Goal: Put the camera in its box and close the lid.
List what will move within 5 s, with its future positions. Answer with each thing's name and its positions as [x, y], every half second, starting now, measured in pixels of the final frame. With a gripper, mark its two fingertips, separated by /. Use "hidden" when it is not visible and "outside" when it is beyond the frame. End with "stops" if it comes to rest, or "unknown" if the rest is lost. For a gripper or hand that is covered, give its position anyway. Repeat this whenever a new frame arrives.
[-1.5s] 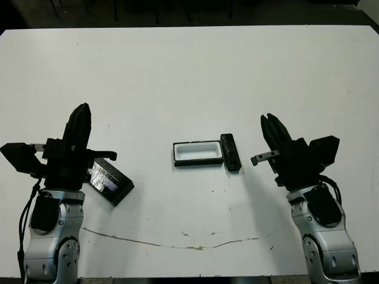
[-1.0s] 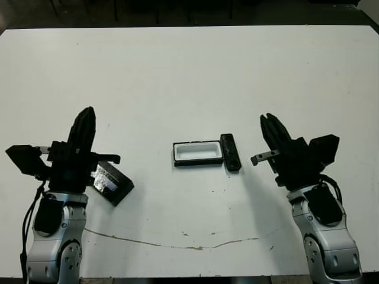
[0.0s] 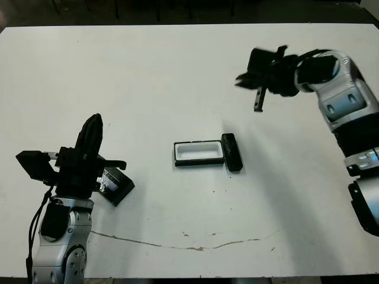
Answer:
slim black camera: [231, 152] [231, 152] [231, 152] [231, 152] [231, 154] [232, 157] [232, 160] [233, 162] stops
left gripper: [95, 115]/[99, 114] [95, 115]/[99, 114] [95, 116]/[99, 115] [95, 117]/[99, 116] [95, 117]/[99, 116] [95, 117]/[99, 117] [95, 117]/[99, 117] [95, 118]/[99, 117] [95, 118]/[99, 118] [100, 120]/[103, 120] [103, 123]/[107, 122]
right gripper: [235, 85]/[236, 79] [231, 99]/[232, 94] [227, 114]/[228, 109] [224, 128]/[224, 124] [226, 133]/[227, 128] [229, 139]/[229, 134] [236, 138]/[235, 133] [245, 131]/[245, 126] [255, 125]/[255, 119] [251, 140]/[256, 135] [236, 150]/[253, 140]

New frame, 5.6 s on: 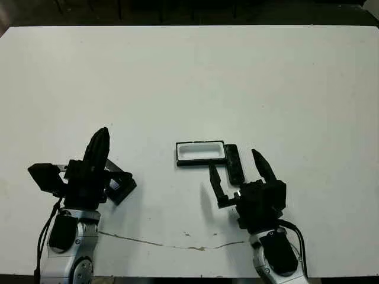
slim black camera: [234, 164] [234, 164] [234, 164] [234, 164] [234, 164] [235, 162] [240, 160] [256, 146] [259, 123] [237, 113] [225, 119]
right gripper: [211, 161]/[252, 149] [209, 164]/[256, 156] [212, 166]/[259, 162] [216, 166]/[263, 163] [227, 166]/[259, 165] [232, 167]/[250, 165] [236, 165]/[252, 162] [252, 153]/[271, 149] [259, 133]/[275, 124] [243, 120]/[250, 107] [233, 123]/[235, 110]

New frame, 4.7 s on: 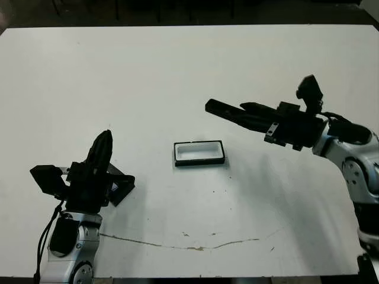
slim black camera: [229, 113] [222, 123] [216, 133] [209, 143] [209, 144] [207, 146] [204, 148] [202, 150] [197, 150] stops
right gripper: [236, 118]/[240, 105] [231, 126]/[232, 113] [226, 135]/[224, 122] [221, 143]/[216, 130] [220, 144]/[215, 131] [218, 146]/[213, 134] [215, 149]/[211, 137] [212, 151]/[208, 140] [206, 153]/[203, 141] [207, 156]/[201, 142] [212, 154]/[208, 122]

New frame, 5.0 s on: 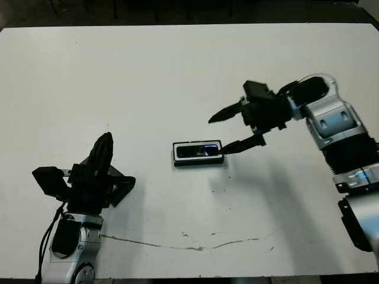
black box lid: [104, 179] [104, 179] [104, 179] [104, 179] [104, 179] [104, 179] [104, 179] [104, 179] [104, 179] [104, 179] [115, 174]
left gripper: [107, 133]/[110, 133] [105, 133]/[109, 133] [60, 140]/[67, 138] [70, 154]/[76, 155] [80, 168]/[86, 171] [90, 180]/[95, 184] [92, 177]/[97, 182] [65, 173]/[70, 177] [72, 178]/[76, 183] [78, 183]/[82, 188] [94, 169]/[98, 173]
right gripper: [212, 154]/[208, 122] [222, 103]/[248, 66] [237, 123]/[255, 101] [241, 119]/[254, 103] [245, 114]/[253, 104] [248, 111]/[252, 105] [249, 110]/[253, 105] [250, 109]/[255, 104] stops

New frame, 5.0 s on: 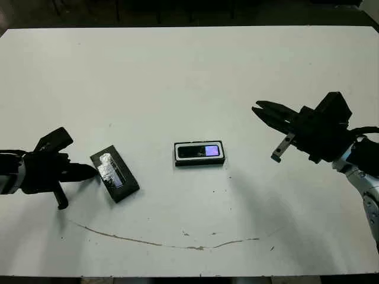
black box lid: [115, 174] [129, 174] [140, 173] stops
left gripper: [94, 169]/[98, 173] [114, 161]/[117, 164] [128, 153]/[132, 157] [120, 152]/[126, 155] [111, 150]/[120, 152] [108, 151]/[125, 157] [114, 157]/[145, 172] [120, 164]/[163, 185] [121, 166]/[163, 184] [117, 169]/[159, 183] [123, 169]/[163, 182]
right gripper: [252, 108]/[256, 102] [252, 109]/[256, 103] [252, 110]/[256, 104] [252, 110]/[256, 105] [252, 111]/[256, 105] [251, 112]/[255, 107] [248, 116]/[252, 111] [245, 119]/[250, 113] [245, 120]/[249, 114] stops

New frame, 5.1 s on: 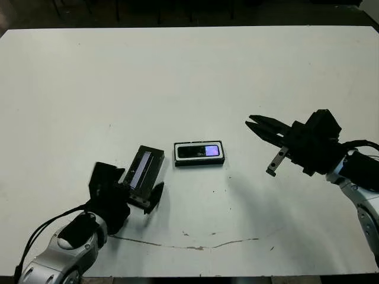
black box lid: [142, 174] [146, 174] [145, 176] [143, 138] [144, 110] [155, 122] [165, 133] [170, 139] [173, 144] [176, 149] [191, 148]
left gripper: [125, 169]/[164, 182] [131, 170]/[161, 184] [131, 176]/[158, 187] [129, 133]/[151, 153] [130, 102]/[147, 128] [142, 112]/[156, 138] [153, 123]/[165, 149] [158, 129]/[168, 155] [161, 134]/[171, 161] [164, 139]/[174, 167] [177, 139]/[188, 167]
right gripper: [245, 122]/[249, 116] [246, 121]/[250, 115] [246, 121]/[250, 115] [250, 120]/[254, 114] [252, 119]/[257, 114] [253, 119]/[257, 114] [254, 118]/[258, 114] [254, 119]/[258, 114] stops

